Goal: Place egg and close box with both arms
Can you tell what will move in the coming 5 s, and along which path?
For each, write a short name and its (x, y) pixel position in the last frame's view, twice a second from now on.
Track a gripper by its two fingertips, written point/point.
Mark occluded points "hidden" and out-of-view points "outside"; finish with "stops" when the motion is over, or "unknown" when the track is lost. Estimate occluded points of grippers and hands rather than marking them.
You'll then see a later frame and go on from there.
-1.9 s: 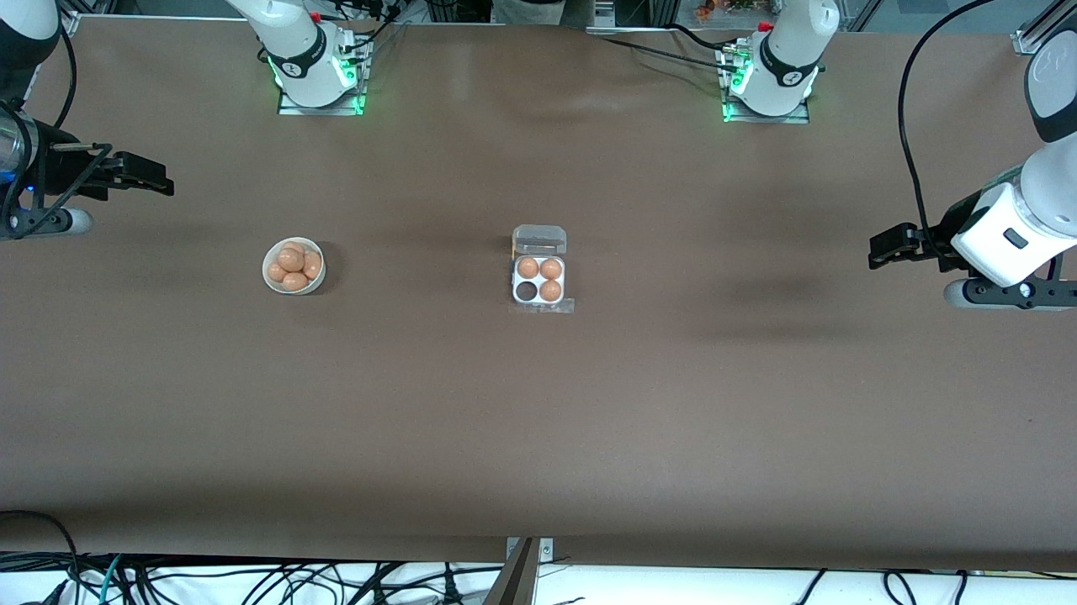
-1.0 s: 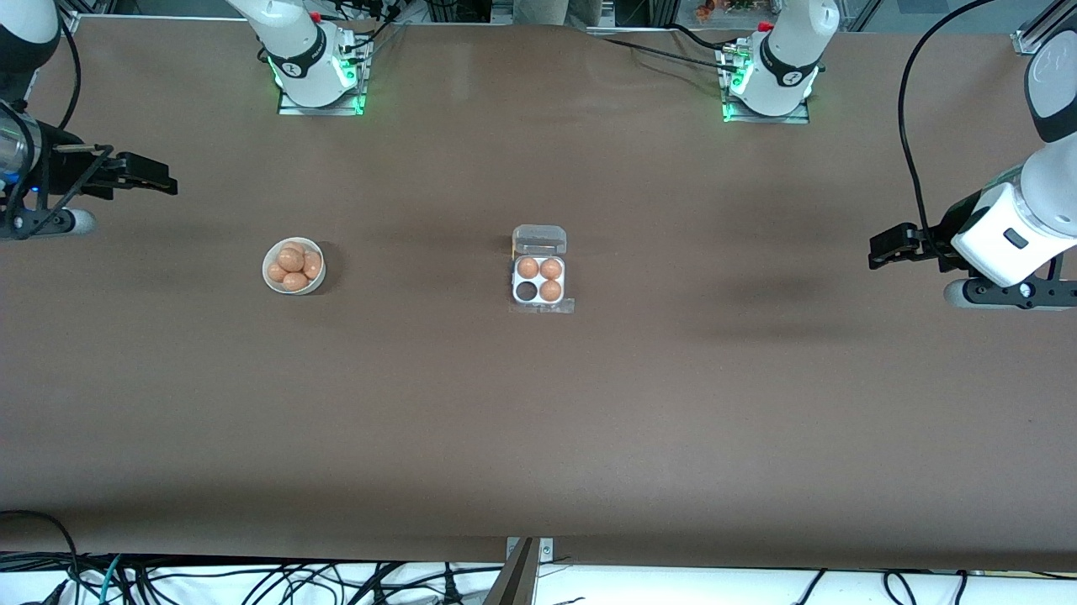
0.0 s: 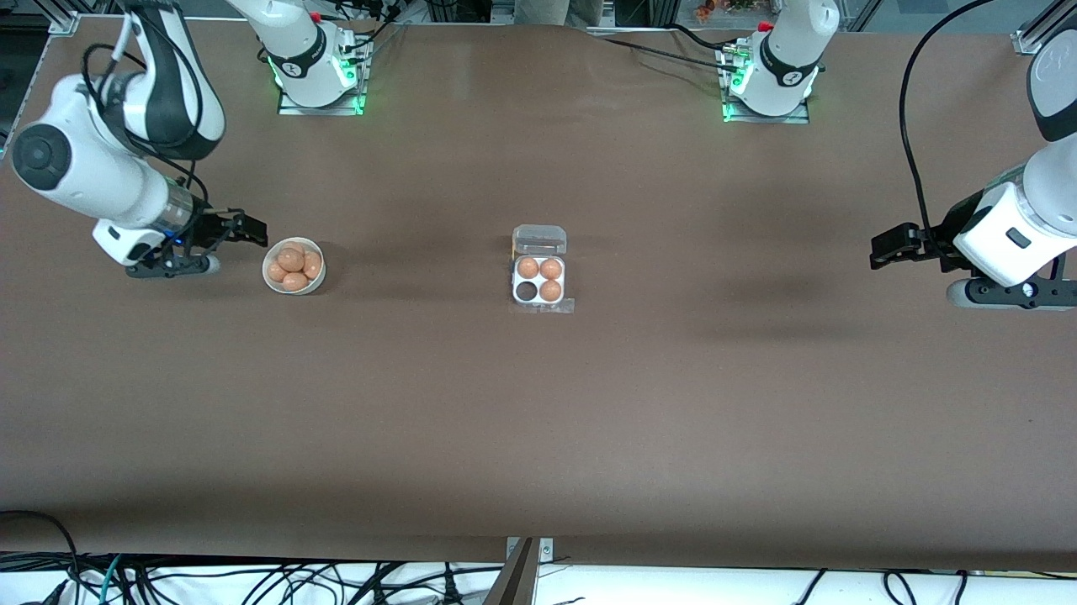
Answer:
brown egg: (289, 259) (289, 259) (289, 259) (289, 259) (289, 259) (278, 257) (264, 256) (251, 254) (300, 264) (357, 276) (390, 282)
robot's right gripper: (216, 245)/(263, 242) (246, 265)/(290, 261) (266, 262)/(309, 260) (273, 259)/(315, 257) (269, 259)/(311, 257) (276, 260)/(301, 259) (278, 261)/(299, 260) (246, 252)/(269, 250) (171, 225)/(200, 223) (299, 250)/(328, 252) (423, 287)/(448, 290)

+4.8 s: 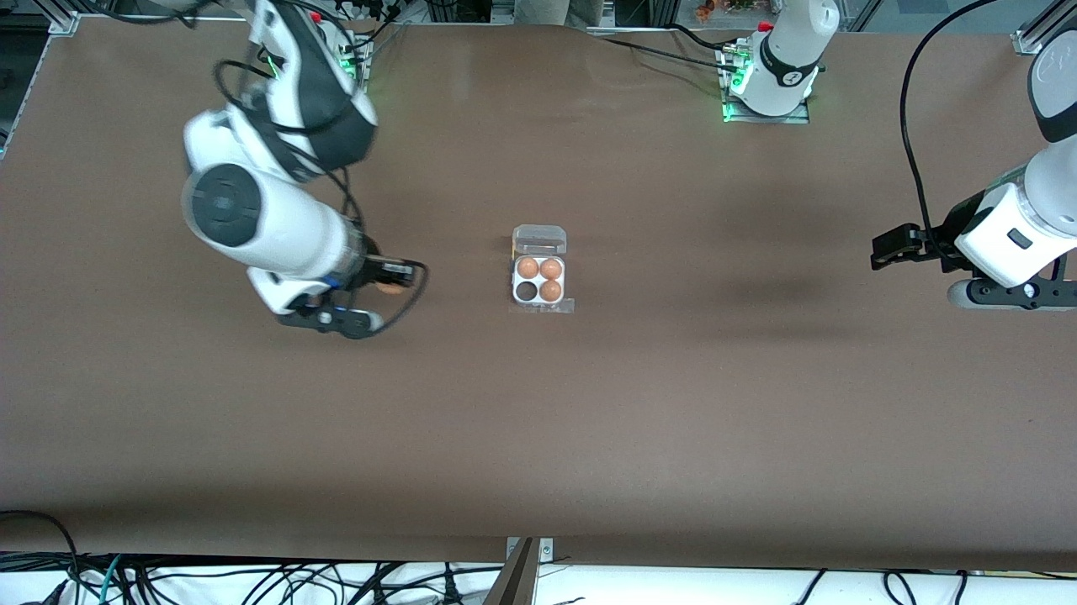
brown egg: (390, 282) hidden hidden hidden hidden hidden hidden (523, 289) stops
robot's left gripper: (875, 263)/(940, 265) (875, 263)/(940, 265) (875, 263)/(940, 265) (874, 263)/(939, 265) (872, 262)/(937, 265) (869, 262)/(934, 265) (867, 262)/(932, 264) (852, 260)/(917, 263) (828, 257)/(890, 258) (750, 234)/(800, 233) (708, 220)/(746, 219)
robot's right gripper: (378, 277)/(405, 280) (476, 293)/(500, 296) (509, 291)/(531, 294) (515, 291)/(537, 294) (507, 287)/(547, 294) (504, 289)/(548, 297) (446, 292)/(495, 301) (334, 276)/(390, 280) (197, 251)/(254, 251) (144, 241)/(200, 241) (114, 233)/(170, 233)

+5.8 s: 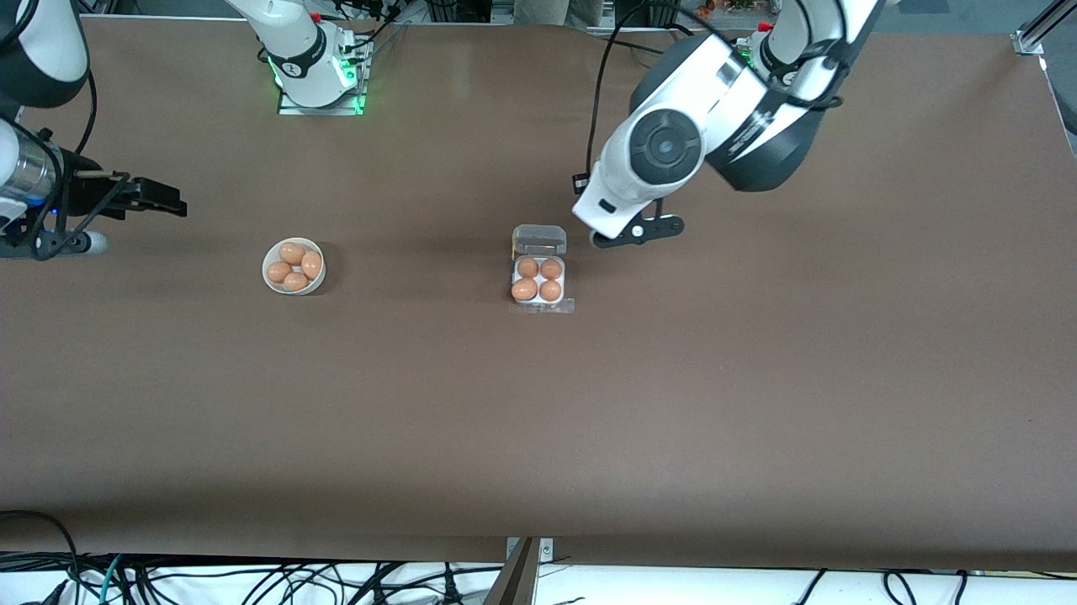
clear plastic egg box lid: (538, 239) (538, 239) (538, 239) hidden (538, 276) stops
robot's left gripper: (607, 182)/(608, 182) (571, 183)/(572, 183) (551, 194)/(551, 194) (541, 211)/(541, 211) (539, 229)/(540, 229) (545, 234)/(553, 232) (627, 256)/(675, 247) (787, 307)/(850, 301) (866, 316)/(934, 313) (927, 300)/(1001, 302) (919, 268)/(989, 269)

